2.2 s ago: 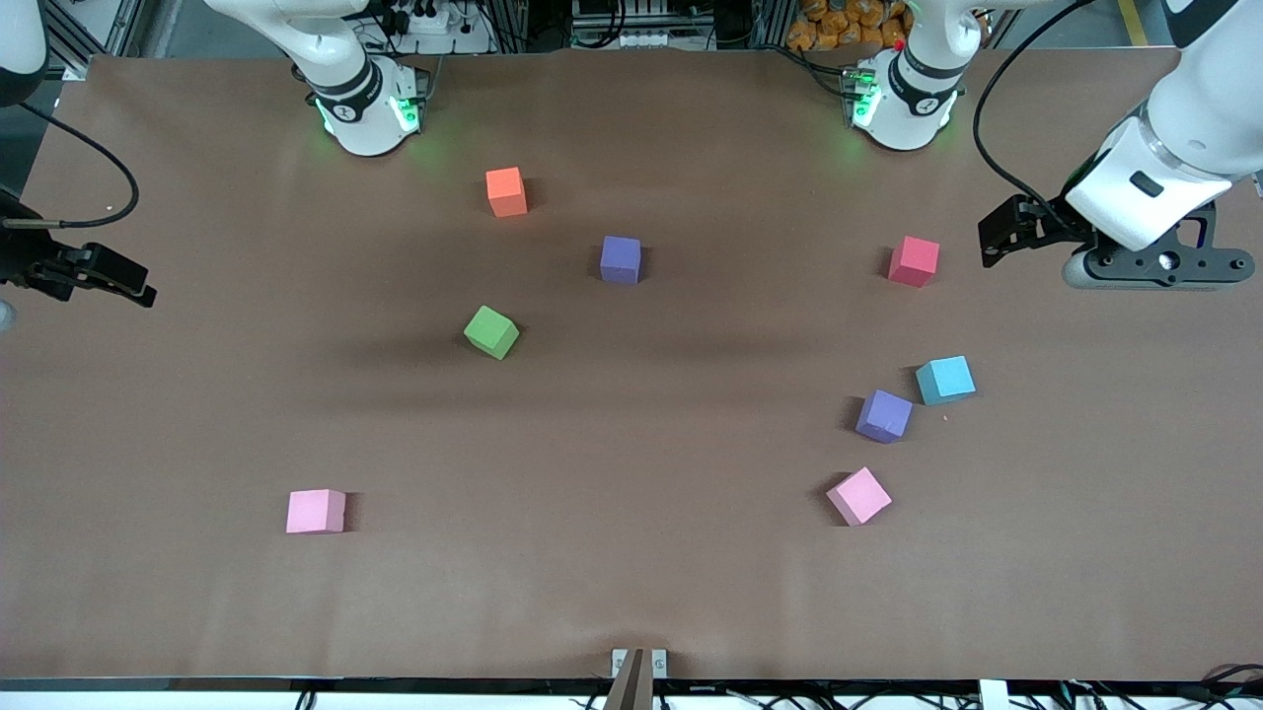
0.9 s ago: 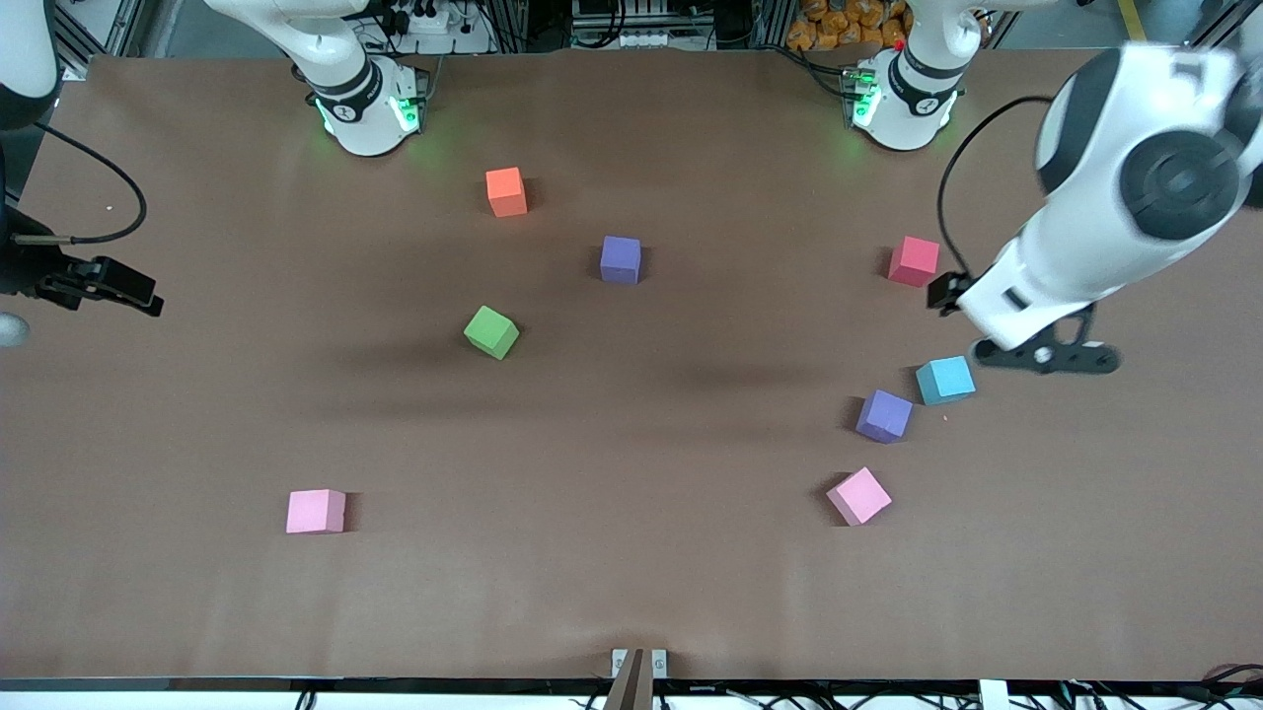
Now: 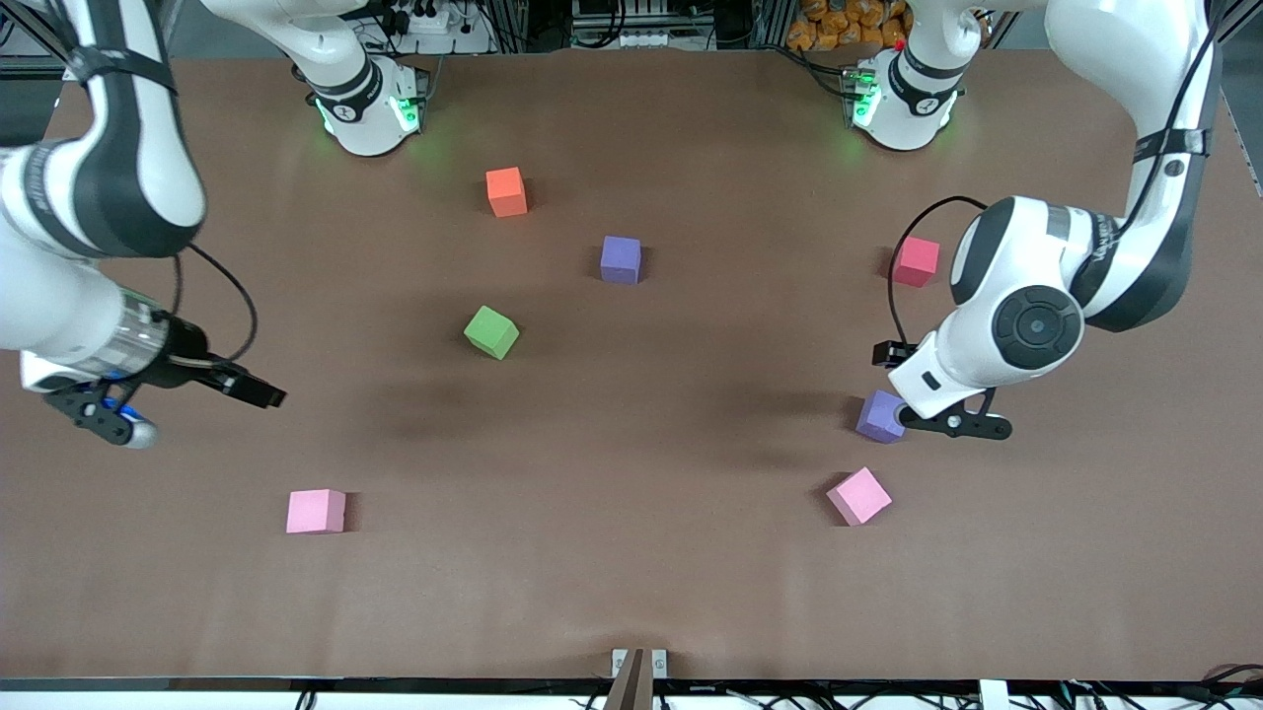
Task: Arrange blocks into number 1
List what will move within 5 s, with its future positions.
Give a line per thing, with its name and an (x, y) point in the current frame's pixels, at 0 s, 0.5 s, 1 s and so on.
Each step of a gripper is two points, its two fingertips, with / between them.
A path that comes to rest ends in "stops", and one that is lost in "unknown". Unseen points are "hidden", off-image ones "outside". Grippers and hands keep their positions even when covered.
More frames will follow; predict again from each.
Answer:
robot's left gripper: (889, 363)/(954, 371) (882, 377)/(942, 388) (866, 396)/(922, 410) (874, 399)/(929, 415) (864, 405)/(917, 421) (859, 406)/(911, 422) stops
robot's right gripper: (232, 371)/(280, 399) (357, 345)/(394, 385) (418, 318)/(456, 354) (446, 311)/(490, 335) (463, 315)/(506, 339) (463, 314)/(505, 338) (464, 318)/(502, 340) (471, 326)/(498, 341) (499, 334)/(530, 344) (564, 318)/(598, 319) (603, 301)/(636, 302)

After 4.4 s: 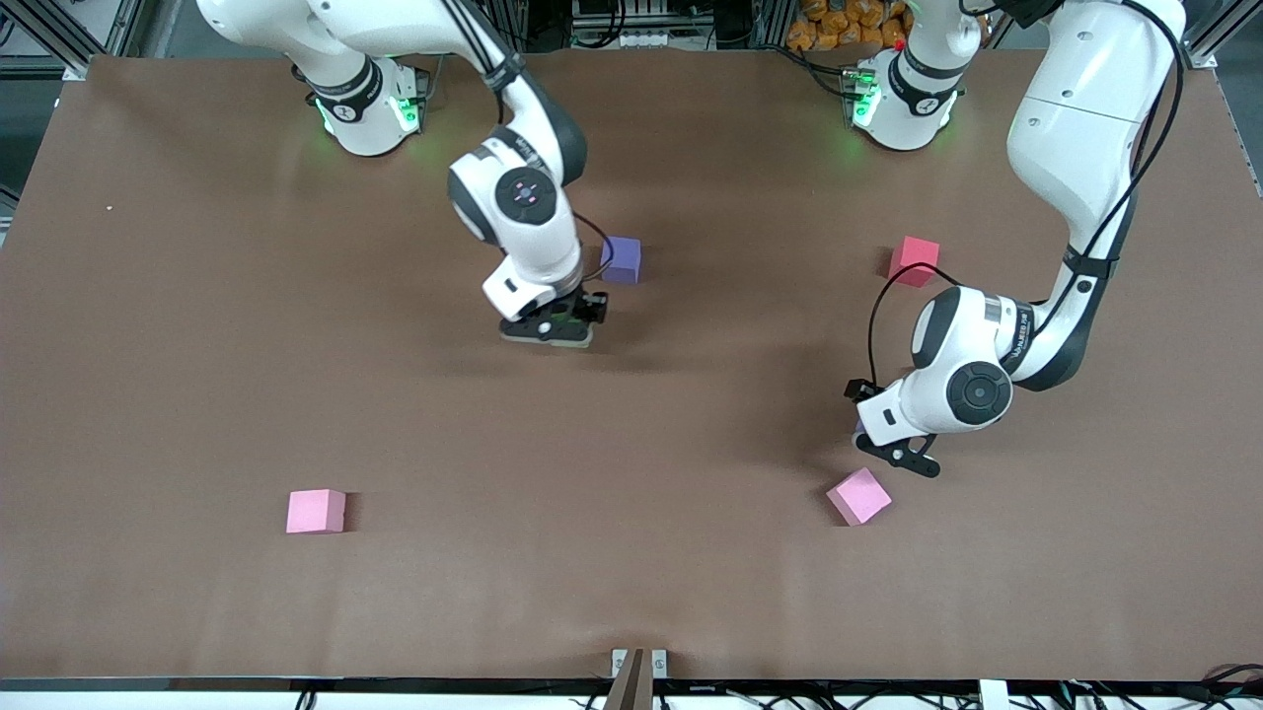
purple block: (884, 414) (881, 416) (877, 417) (874, 418) (874, 418) (871, 417) (839, 408) (760, 378) (680, 349) (647, 335) (634, 331)
robot's left gripper: (858, 399)/(907, 418) (857, 399)/(907, 417) (861, 401)/(903, 416) (860, 403)/(892, 412) (860, 403)/(892, 411) (858, 403)/(890, 411) (826, 399)/(859, 404) (738, 374)/(772, 373) (656, 342)/(688, 337) (613, 339)/(644, 332) (606, 333)/(637, 327)
robot's right gripper: (552, 323)/(586, 326) (598, 303)/(631, 304) (604, 300)/(636, 301) (600, 295)/(632, 297) (599, 286)/(642, 287) (582, 290)/(633, 293) (469, 372)/(521, 383) (345, 439)/(402, 440) (289, 482)/(345, 482) (265, 513)/(322, 511) (275, 514)/(331, 512)

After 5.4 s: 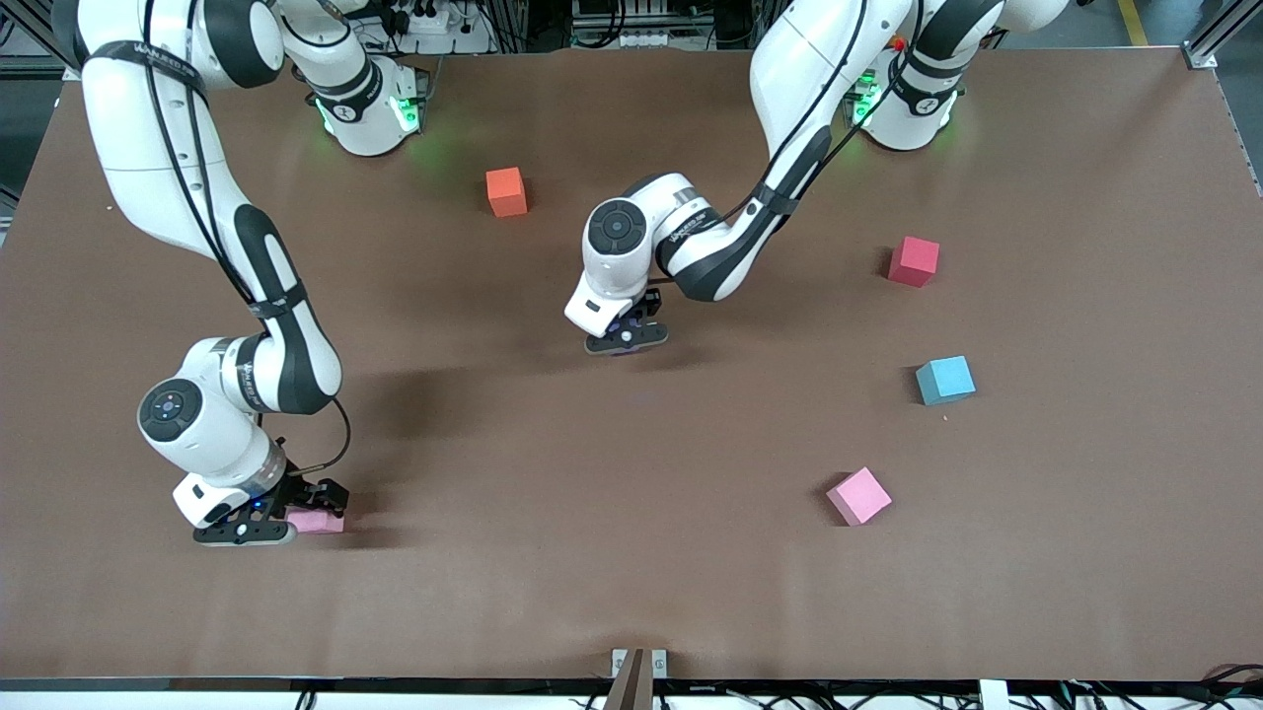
purple block: (628, 325) (624, 320) (620, 315) (616, 309) (612, 304) (612, 304) (612, 304) (612, 304) (612, 304) (612, 304) hidden
pink block: (316, 511) (316, 511) (317, 503) (318, 495) (320, 483) (330, 439) (363, 397) (437, 374) hidden hidden hidden
robot's left gripper: (600, 326)/(631, 320) (599, 320)/(630, 315) (600, 313)/(630, 308) (598, 303)/(629, 300) (595, 297)/(626, 295) (582, 292)/(630, 289) (585, 305)/(636, 300) (663, 357)/(715, 340) (756, 413)/(804, 384) (824, 448)/(865, 411) (836, 478)/(874, 440)
robot's right gripper: (282, 515)/(336, 513) (294, 515)/(335, 514) (294, 522)/(329, 521) (286, 514)/(321, 515) (304, 485)/(338, 489) (318, 439)/(352, 444) (340, 393)/(375, 398) (420, 370)/(456, 374) (518, 371)/(553, 369) (569, 373)/(603, 369) (602, 349)/(635, 345)

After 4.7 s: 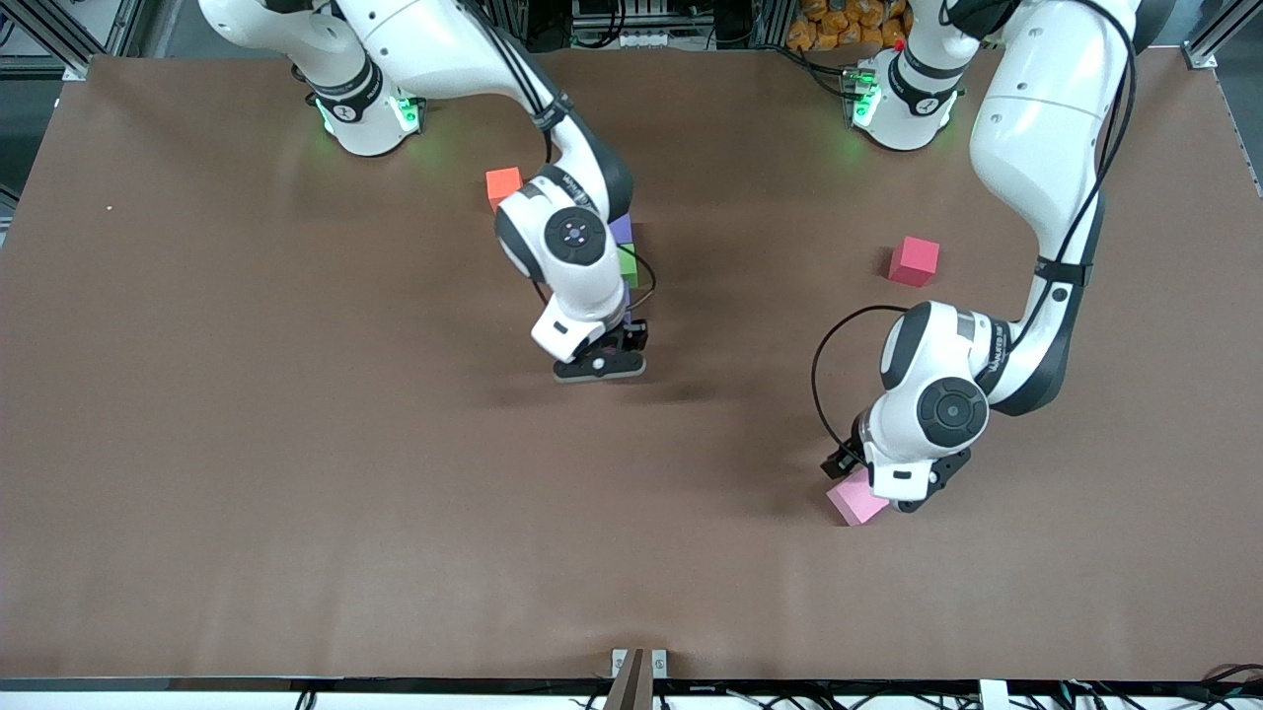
pink block: (858, 495) (858, 495) (858, 495) (858, 495) (861, 496) (855, 493) (837, 486) (754, 448) hidden hidden hidden
robot's left gripper: (834, 462)/(873, 425) (835, 487)/(872, 449) (834, 497)/(871, 460) (836, 501)/(873, 464) (843, 505)/(880, 470) (839, 502)/(865, 481) (817, 490)/(844, 471) (724, 450)/(752, 433) (645, 399)/(674, 385) (613, 372)/(643, 362) (604, 365)/(634, 356)
robot's right gripper: (589, 359)/(623, 356) (601, 345)/(634, 342) (601, 338)/(632, 335) (598, 331)/(645, 327) (560, 347)/(613, 348) (434, 342)/(495, 347) (301, 337)/(367, 346) (156, 315)/(231, 320) (74, 294)/(158, 295) (69, 285)/(153, 286) (73, 280)/(155, 287)

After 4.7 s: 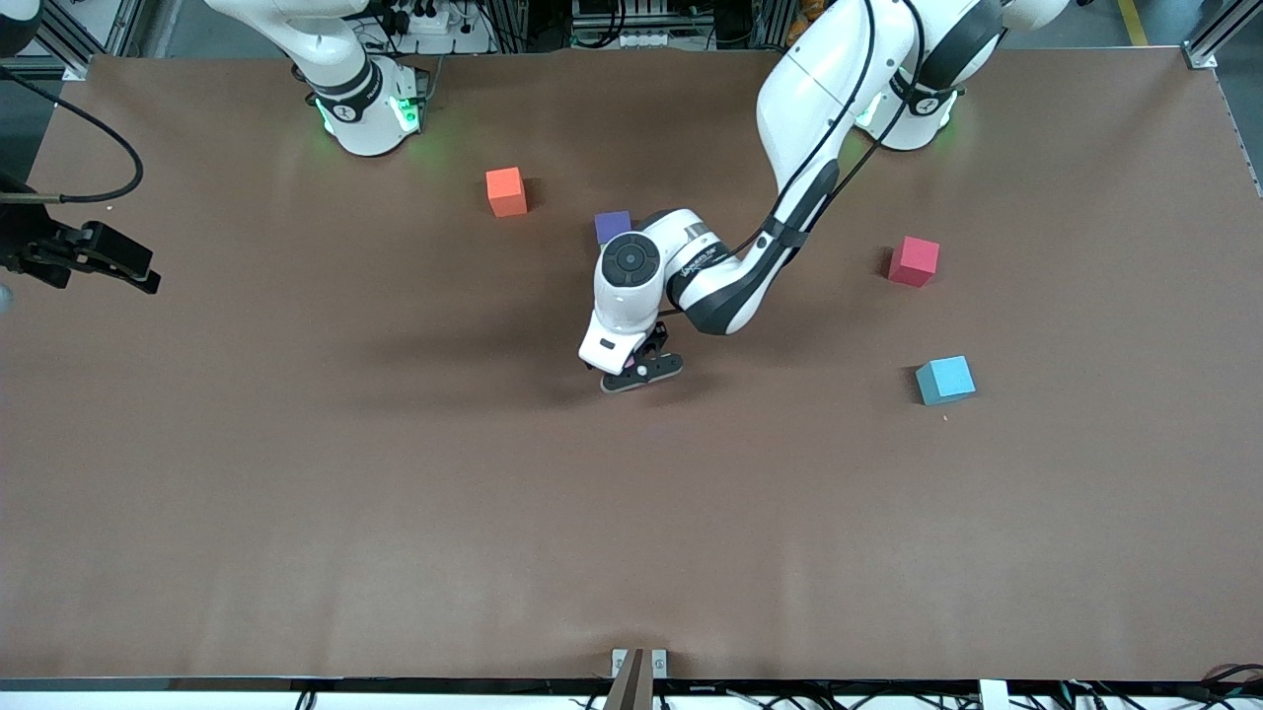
robot's left gripper: (606, 367)/(636, 357) (598, 359)/(628, 351) (591, 359)/(632, 347) (587, 362)/(635, 348) (613, 371)/(664, 353) (726, 419)/(776, 385) (846, 420)/(897, 382) (907, 352)/(967, 322) (938, 322)/(1005, 304) (991, 305)/(1071, 296) (1045, 255)/(1132, 259)

